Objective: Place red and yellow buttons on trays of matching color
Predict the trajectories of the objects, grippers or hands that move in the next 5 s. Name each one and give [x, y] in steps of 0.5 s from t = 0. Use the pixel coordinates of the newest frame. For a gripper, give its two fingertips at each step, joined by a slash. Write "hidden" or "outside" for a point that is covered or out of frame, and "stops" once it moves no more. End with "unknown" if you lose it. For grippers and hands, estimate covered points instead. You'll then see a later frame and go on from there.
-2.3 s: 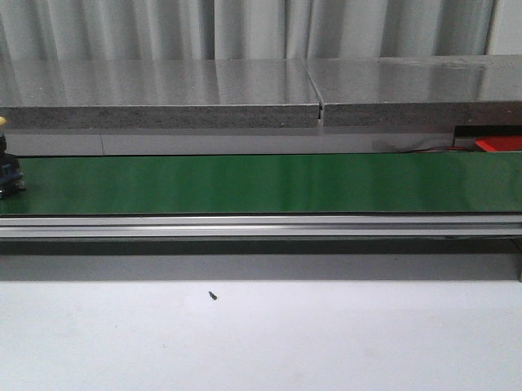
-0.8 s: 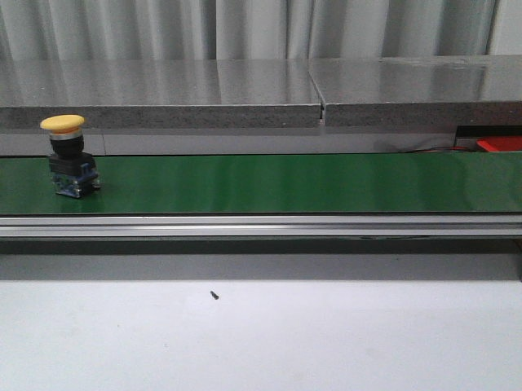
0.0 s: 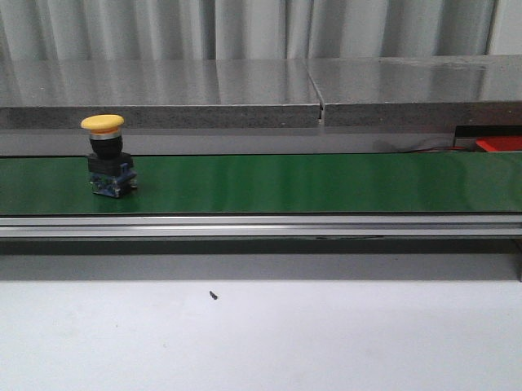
yellow mushroom push button: [108, 156] [135, 156] [161, 156] [189, 156] [215, 155] [241, 155] [267, 155] [294, 155] [321, 154] [361, 140] [411, 116]
red mushroom push button: hidden hidden hidden hidden hidden hidden hidden [33, 155] [58, 155] [83, 155] [108, 154]
robot's right gripper: outside outside outside outside outside outside outside outside [391, 37]/[444, 42] [352, 116]/[398, 114] [354, 140]/[378, 137]

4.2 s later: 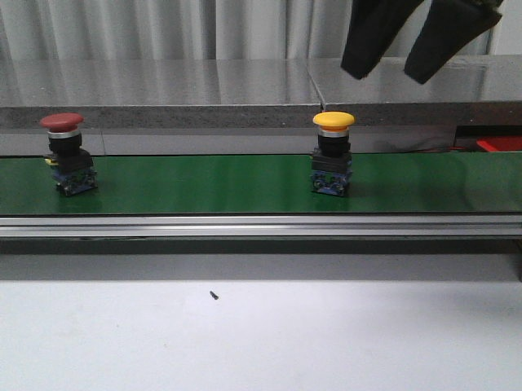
yellow mushroom push button: [332, 154] [381, 130] [430, 106] [504, 91] hidden hidden hidden hidden hidden hidden hidden
red mushroom push button: [69, 155] [93, 154] [118, 154] [143, 154] [170, 153] [198, 153] [224, 153] [252, 153] [281, 152] [308, 152] [335, 152]
robot's right gripper: [366, 66]/[418, 70] [346, 135]/[387, 131] [363, 113]/[388, 111] outside outside outside outside outside outside outside [449, 90]/[505, 94]

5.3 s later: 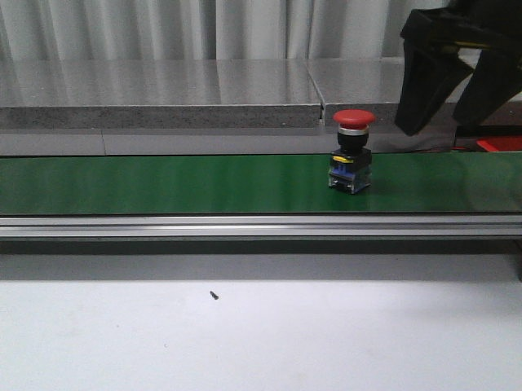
red mushroom push button: [352, 152] [381, 152] [399, 148] [473, 109] hidden hidden hidden hidden hidden hidden hidden
robot's right gripper: [418, 124]/[467, 121] [381, 142]/[426, 139] [379, 137]/[406, 136] [451, 75]/[480, 76] outside outside outside outside outside outside outside

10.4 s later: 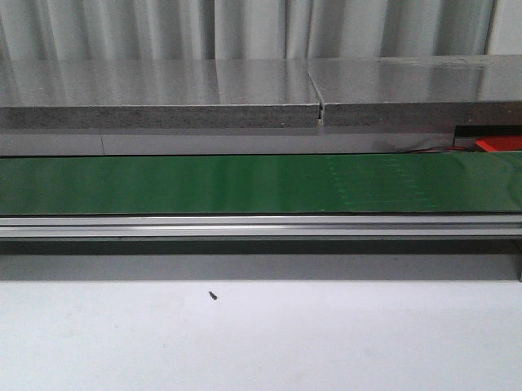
red mushroom push button: hidden hidden hidden hidden hidden hidden hidden [0, 158] [15, 156] [30, 154] [50, 153]

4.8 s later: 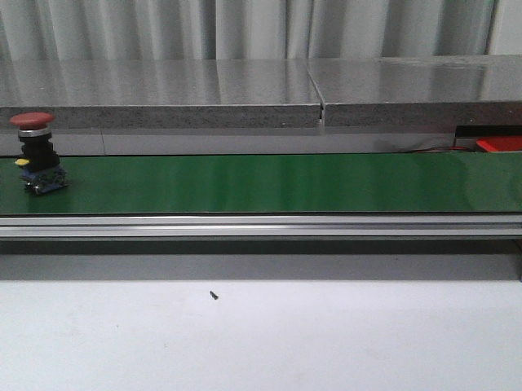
red mushroom push button: [39, 153] [65, 153] [92, 153] [118, 152] [145, 152] [169, 152] [196, 152] [224, 152] [250, 152] [278, 152] [305, 151]
yellow mushroom push button: hidden hidden hidden hidden hidden hidden hidden [0, 156] [15, 156] [40, 155] [67, 155]
robot's right gripper: outside outside outside outside outside outside outside outside outside outside/[519, 0] [357, 67]/[410, 63]

